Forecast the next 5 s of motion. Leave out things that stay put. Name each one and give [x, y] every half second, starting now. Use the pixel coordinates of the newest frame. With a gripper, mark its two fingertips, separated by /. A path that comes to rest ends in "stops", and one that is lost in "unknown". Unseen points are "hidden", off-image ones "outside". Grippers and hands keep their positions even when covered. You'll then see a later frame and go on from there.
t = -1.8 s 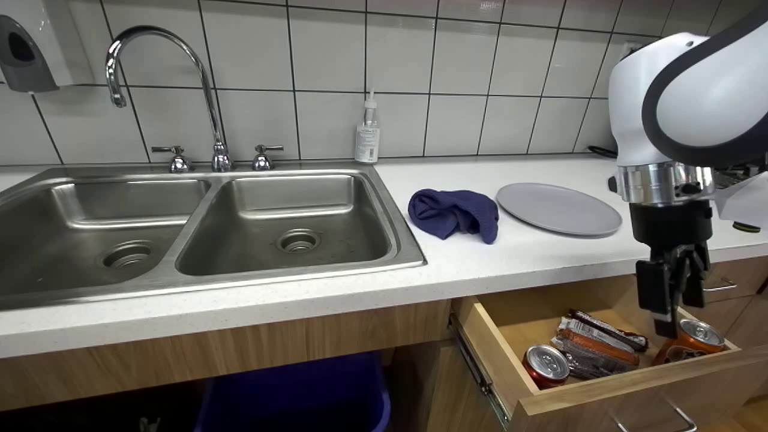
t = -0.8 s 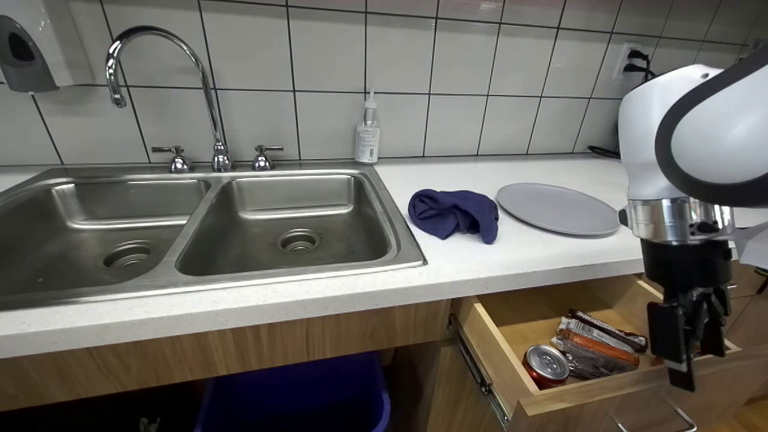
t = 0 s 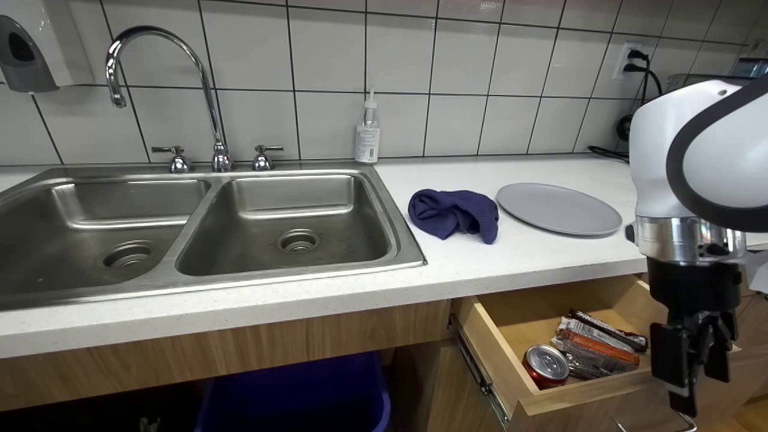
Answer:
wooden drawer with metal handle: [604, 359] [604, 359] [604, 359] [604, 359] [599, 357] [593, 354] [586, 351] [584, 349] [582, 347] [580, 345] [576, 342]
gripper: [712, 377]/[686, 410] [721, 395]/[692, 428] [711, 405]/outside [687, 398]/[644, 420] [675, 388]/[627, 406] [658, 370]/[610, 387] [649, 361]/[600, 375] [649, 360]/[595, 368] [651, 360]/[596, 366] [649, 357]/[593, 362] [642, 347]/[588, 352]

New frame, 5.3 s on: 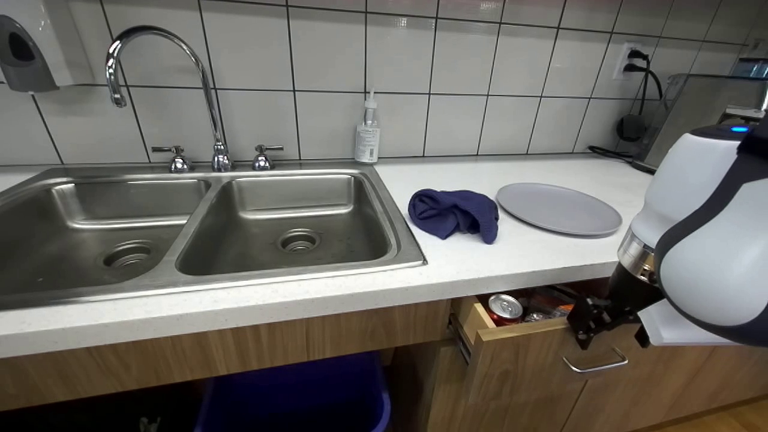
wooden drawer with metal handle: [572, 338] [568, 334] [562, 328] stops
gripper: [636, 340]/[583, 345] [624, 329]/[572, 334] [611, 317]/[561, 322] [609, 317]/[560, 322] [609, 316]/[560, 322] [609, 315]/[560, 321] [608, 313]/[561, 321] [597, 299]/[552, 309] [588, 276]/[544, 284] [589, 264]/[546, 272] [592, 261]/[549, 269]

